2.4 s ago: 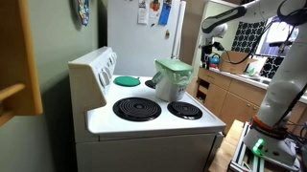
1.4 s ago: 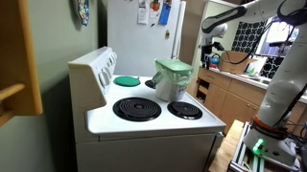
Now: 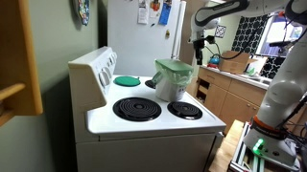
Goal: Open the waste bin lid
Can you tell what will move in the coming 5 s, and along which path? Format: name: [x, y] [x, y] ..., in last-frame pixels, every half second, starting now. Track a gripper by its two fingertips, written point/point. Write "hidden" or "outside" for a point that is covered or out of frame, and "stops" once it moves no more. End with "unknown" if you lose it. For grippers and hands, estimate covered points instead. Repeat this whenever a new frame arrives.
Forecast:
gripper: [201, 65]/[199, 65] [199, 63]/[199, 64] [199, 63]/[200, 64] [199, 63]/[199, 64] [198, 62]/[199, 65] [198, 61]/[199, 69] [197, 62]/[197, 71] [193, 62]/[192, 72] [193, 64]/[193, 74] [190, 64]/[191, 75] [186, 64]/[189, 76]

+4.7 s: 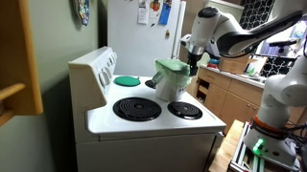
green bin lid: [173, 65] [172, 65] [173, 64] [172, 62] [170, 57] [168, 52] [167, 49] [167, 47] [168, 44] stops
gripper: [188, 64]/[190, 75] [186, 64]/[188, 75] [187, 60]/[190, 72] [188, 55]/[190, 67] [185, 45]/[186, 58] [183, 38]/[183, 50] [182, 35]/[180, 46] [181, 28]/[179, 40] [181, 23]/[177, 34] [179, 25]/[175, 35] [180, 25]/[174, 34]

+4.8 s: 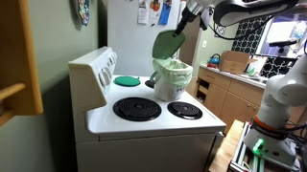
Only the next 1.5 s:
gripper: [179, 26]/[174, 35] [185, 24]/[178, 30] [188, 25]/[180, 31] [191, 27]/[183, 26]

